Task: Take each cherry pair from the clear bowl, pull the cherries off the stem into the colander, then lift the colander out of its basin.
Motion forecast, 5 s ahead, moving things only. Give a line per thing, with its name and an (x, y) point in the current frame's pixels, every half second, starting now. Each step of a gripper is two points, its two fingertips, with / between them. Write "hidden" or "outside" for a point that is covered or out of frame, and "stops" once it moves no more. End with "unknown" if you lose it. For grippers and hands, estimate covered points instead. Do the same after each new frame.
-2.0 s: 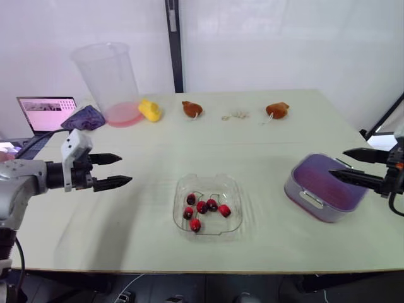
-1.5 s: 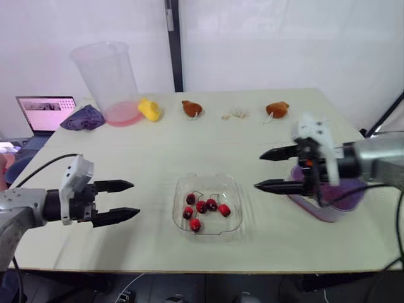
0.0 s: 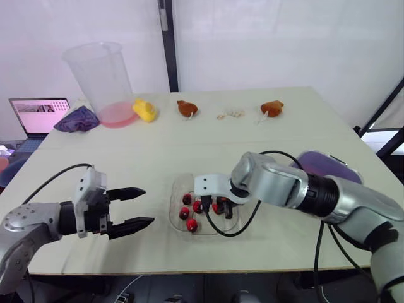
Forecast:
red cherry: (218, 208) (209, 179) (194, 140) (195, 147) (194, 151) (195, 153) (197, 153) (207, 154) (214, 158) stops
red cherry: (208, 203) (197, 174) (181, 136) (182, 147) (182, 154) (182, 156) (184, 154) (192, 155) (198, 159) stops
green forked cherry stem: hidden hidden (187, 125) (187, 135) (188, 140) (188, 144) (189, 143) (198, 143) (205, 147) stops
left gripper: (146, 192)/(155, 219) (152, 169)/(161, 192) (168, 134)/(178, 152) (185, 129)/(193, 144) (193, 135)/(199, 145) (196, 140)/(198, 142) (198, 137)/(199, 139) (207, 136)/(208, 138) (214, 140)/(215, 142) stops
right gripper: (218, 199)/(218, 212) (208, 174)/(210, 182) (194, 136)/(196, 143) (194, 142)/(197, 149) (192, 147)/(195, 153) (192, 148)/(197, 156) (200, 141)/(209, 157) (224, 134)/(216, 151) (211, 149)/(207, 162) (211, 153)/(207, 163) (213, 155)/(210, 163)

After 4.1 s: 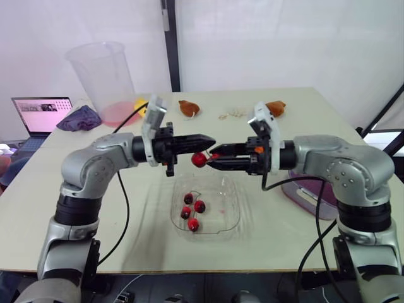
red cherry: (215, 158) (216, 159) (223, 161) (265, 170) (332, 182) (341, 194) hidden hidden hidden hidden (341, 194)
red cherry: (199, 160) (199, 159) (199, 158) (202, 159) (205, 159) (206, 158) (208, 157) (210, 156) (224, 157) (289, 166) (324, 175)
green forked cherry stem: (206, 147) (206, 147) (208, 147) (210, 147) (214, 147) (214, 146) (215, 145) (216, 144) (217, 144) (217, 145) (208, 149)
left gripper: (215, 140)/(216, 142) (215, 139)/(217, 141) (216, 139)/(217, 141) (218, 138)/(219, 140) (221, 138)/(222, 140) (221, 137)/(222, 139) (222, 135)/(223, 137) (223, 133)/(225, 135) (224, 132)/(225, 134) (223, 134)/(225, 136) (213, 138)/(215, 140)
right gripper: (209, 151)/(206, 163) (211, 153)/(208, 163) (219, 156)/(216, 165) (262, 165)/(258, 173) (328, 167)/(321, 180) (323, 143)/(311, 165) (282, 146)/(272, 163) (240, 149)/(233, 160) (220, 153)/(215, 160) (285, 162)/(279, 169) (312, 159)/(308, 170)

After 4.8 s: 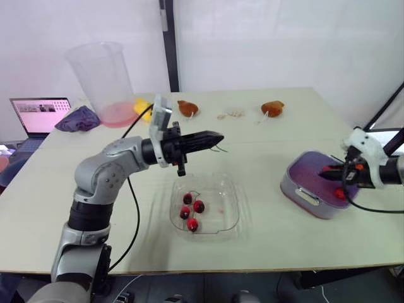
red cherry: (328, 172) (318, 179) (309, 185) (310, 184) (303, 180) (300, 177) hidden (298, 173) (299, 172) stops
green forked cherry stem: (217, 146) (193, 154) (166, 167) (113, 208) (106, 215) stops
left gripper: (223, 135)/(224, 137) (199, 144)/(200, 145) (171, 156)/(172, 158) (114, 197)/(116, 198) (102, 193)/(107, 192) (134, 164)/(143, 182) (152, 167)/(158, 196) (153, 173)/(158, 202) (153, 175)/(159, 204) (156, 170)/(163, 198) (158, 168)/(165, 196)
right gripper: (324, 167)/(318, 175) (293, 147)/(292, 163) (260, 131)/(264, 156) (219, 150)/(218, 177) (226, 153)/(222, 180) (223, 160)/(219, 187) (206, 182)/(203, 210) (200, 193)/(198, 210) (199, 199)/(199, 208) (200, 195)/(201, 206) (200, 195)/(201, 206)

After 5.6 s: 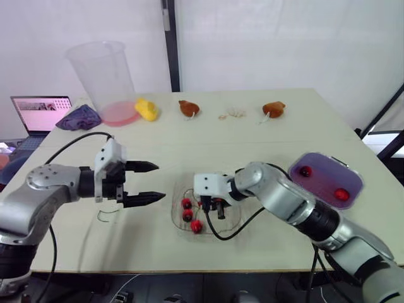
red cherry: (203, 203) (203, 142) (206, 131) (205, 134) (200, 134) (194, 134) (199, 147) (205, 150) (206, 150) (209, 155) (244, 166)
red cherry: (186, 204) (185, 141) (189, 131) (188, 134) (183, 134) (177, 133) (182, 145) (186, 148) stops
green forked cherry stem: (192, 193) (189, 129) (191, 118) (190, 120) (188, 120) (186, 121) (188, 134) (193, 137) (194, 138) (195, 139) (198, 141)
left gripper: (160, 167)/(167, 194) (172, 95)/(183, 111) (188, 101)/(201, 120) (194, 107)/(207, 126) (194, 110)/(201, 121) (192, 114)/(193, 116) (198, 128)/(199, 129) (203, 130)/(204, 132) stops
right gripper: (201, 199)/(201, 207) (199, 137)/(201, 146) (203, 127)/(204, 136) (203, 130)/(202, 138) (214, 122)/(208, 142) (229, 112)/(217, 146) (217, 131)/(204, 149) (205, 142)/(193, 159) (202, 145)/(194, 157) (206, 151)/(200, 159) (242, 163)/(236, 169)

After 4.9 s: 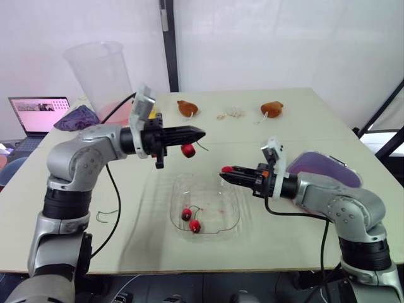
red cherry: hidden (323, 184) (320, 184) (312, 182) (304, 178) hidden hidden hidden hidden (298, 175) (297, 175)
red cherry: (228, 172) (302, 157) (335, 183) (336, 185) hidden hidden hidden hidden hidden (335, 184) (334, 183)
red cherry: (188, 150) (190, 150) (193, 152) (199, 150) (208, 150) (210, 150) (208, 148) (207, 147) (216, 160) (296, 153) (319, 183)
green forked cherry stem: (198, 141) (199, 141) (202, 143) (209, 140) (218, 141) (220, 142) (219, 141) (218, 140) (218, 140) (211, 144) (199, 152)
left gripper: (205, 132)/(206, 134) (206, 132)/(207, 134) (209, 134)/(210, 136) (216, 131)/(217, 133) (225, 131)/(226, 133) (229, 132)/(230, 134) (228, 132)/(229, 134) (227, 132)/(228, 134) (227, 129)/(228, 131) (218, 133)/(220, 134) (206, 141)/(208, 143)
right gripper: (226, 168)/(219, 174) (300, 151)/(292, 159) (328, 163)/(314, 177) (282, 138)/(272, 159) (211, 138)/(202, 163) (208, 143)/(197, 158) (206, 144)/(197, 156) (205, 145)/(197, 153) (215, 157)/(208, 167) (294, 150)/(287, 160) (324, 169)/(312, 187)

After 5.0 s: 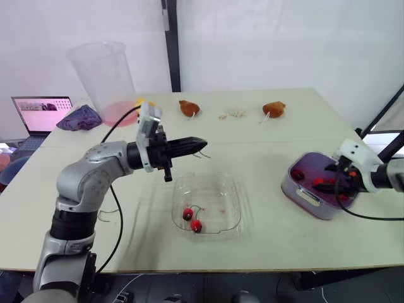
red cherry: (187, 214) (187, 214) (187, 214) (187, 214) (186, 214) (186, 215) (186, 214) (188, 214) (189, 213) (190, 209) (191, 202)
red cherry: (196, 226) (196, 226) (196, 226) (196, 226) (195, 226) (194, 227) (191, 226) (185, 226) (183, 226) (186, 222) (191, 217)
green forked cherry stem: (199, 152) (167, 157) (123, 195) (107, 215) hidden hidden hidden (102, 217) stops
green forked cherry stem: (197, 210) (197, 210) (197, 210) (197, 210) (196, 210) (196, 210) (196, 213) (197, 217) (196, 218) (198, 213) (200, 207)
left gripper: (206, 141)/(208, 143) (172, 146)/(174, 148) (127, 183)/(128, 184) (93, 189)/(104, 189) (110, 178)/(123, 194) (135, 175)/(143, 205) (138, 174)/(146, 205) stops
right gripper: (324, 169)/(312, 187) (278, 142)/(275, 165) (238, 136)/(241, 162) (231, 141)/(233, 166) (226, 154)/(229, 184) (208, 173)/(208, 202) (196, 189)/(195, 211) (192, 203)/(194, 219) (192, 203)/(194, 217) (192, 199)/(193, 211) (191, 196)/(193, 206)

